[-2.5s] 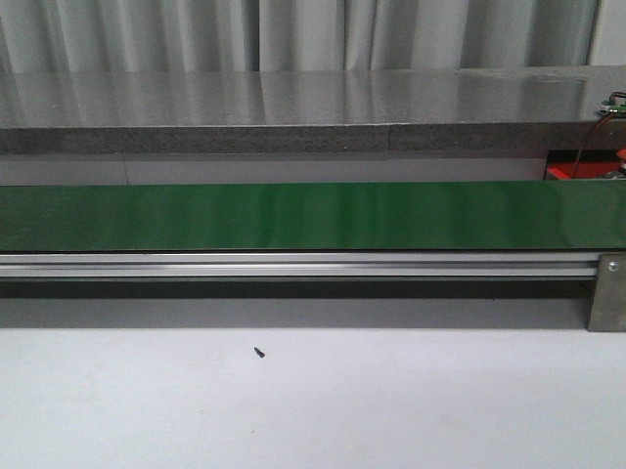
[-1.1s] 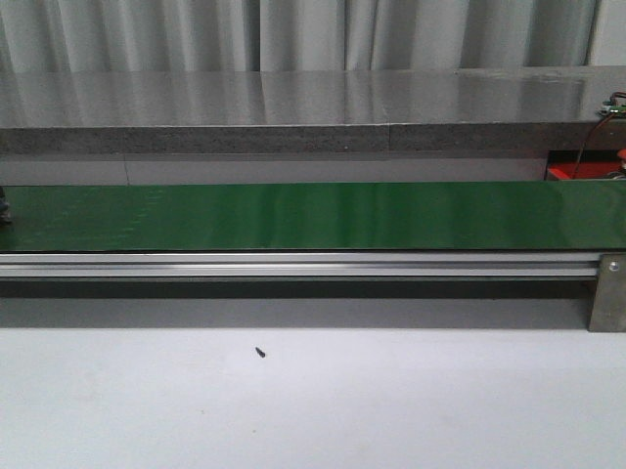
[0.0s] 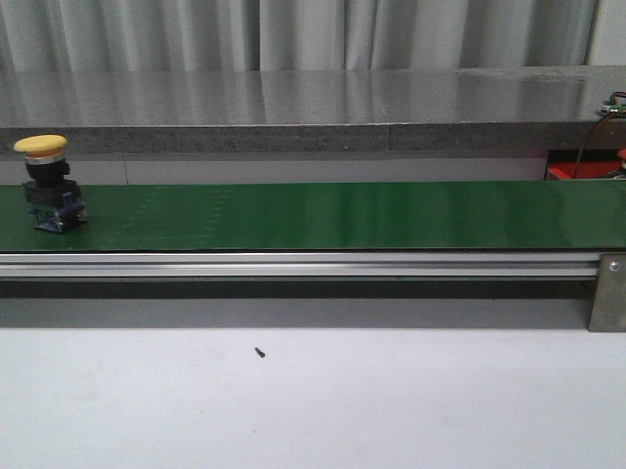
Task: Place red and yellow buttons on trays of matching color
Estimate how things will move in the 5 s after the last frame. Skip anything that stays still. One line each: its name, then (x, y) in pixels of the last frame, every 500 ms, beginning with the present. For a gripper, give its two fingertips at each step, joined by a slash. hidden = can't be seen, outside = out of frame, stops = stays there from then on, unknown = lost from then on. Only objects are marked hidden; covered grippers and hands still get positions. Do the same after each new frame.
yellow push button: (51, 184) (90, 183) (129, 183) (165, 183) (201, 183) (239, 182) (280, 182) (319, 182) (358, 182) (399, 181) (440, 181)
yellow push button: hidden hidden hidden hidden hidden hidden hidden (10, 176) (33, 175) (66, 175) (104, 174)

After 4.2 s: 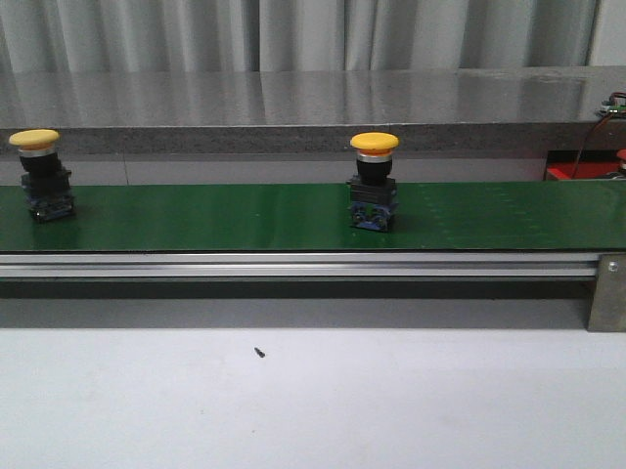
yellow push button: (374, 182) (415, 181) (457, 180) (499, 180) (543, 180) (582, 180) hidden hidden hidden hidden hidden
yellow push button: (43, 175) (81, 175) (119, 174) (156, 174) (196, 174) (231, 173) (267, 173) (307, 173) (347, 172) (388, 172) (427, 171)
robot's right gripper: outside outside outside outside (562, 142)/outside (561, 176)/(595, 176) outside outside outside outside outside

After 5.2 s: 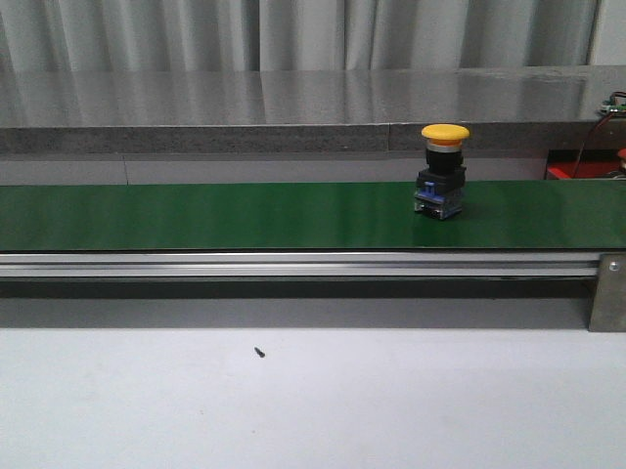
yellow push button: (442, 171) (482, 171) (515, 171) hidden hidden hidden hidden hidden hidden hidden hidden
robot's right gripper: outside (548, 131)/(593, 126) (510, 157)/(549, 153) (533, 155)/(562, 152) (604, 135)/outside outside outside outside outside outside outside

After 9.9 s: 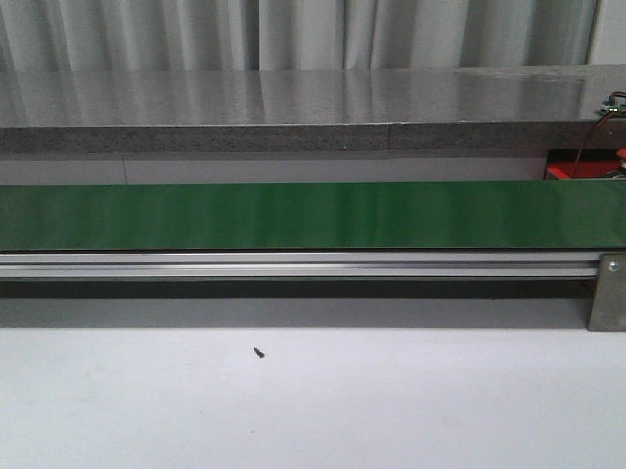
red push button: hidden hidden hidden hidden hidden hidden hidden hidden (6, 181) (34, 181) (74, 180)

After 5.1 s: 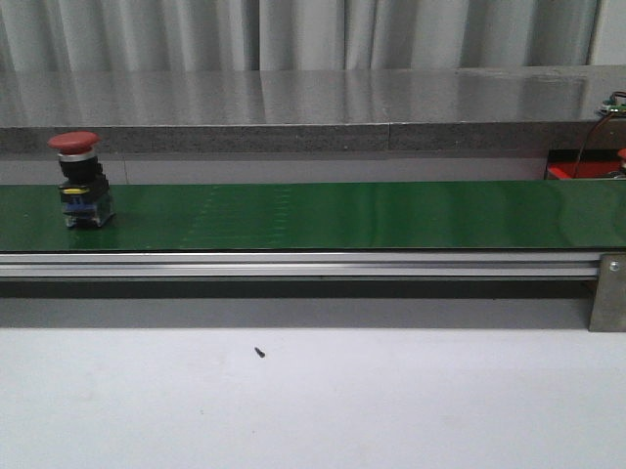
red push button: (82, 180) (119, 180) (154, 179) (193, 179) (233, 179) (272, 179) (312, 178) (352, 178) (392, 178) (435, 177) (479, 177)
red push button: hidden hidden hidden hidden hidden hidden hidden (2, 181) (27, 181) (67, 180) (108, 180)

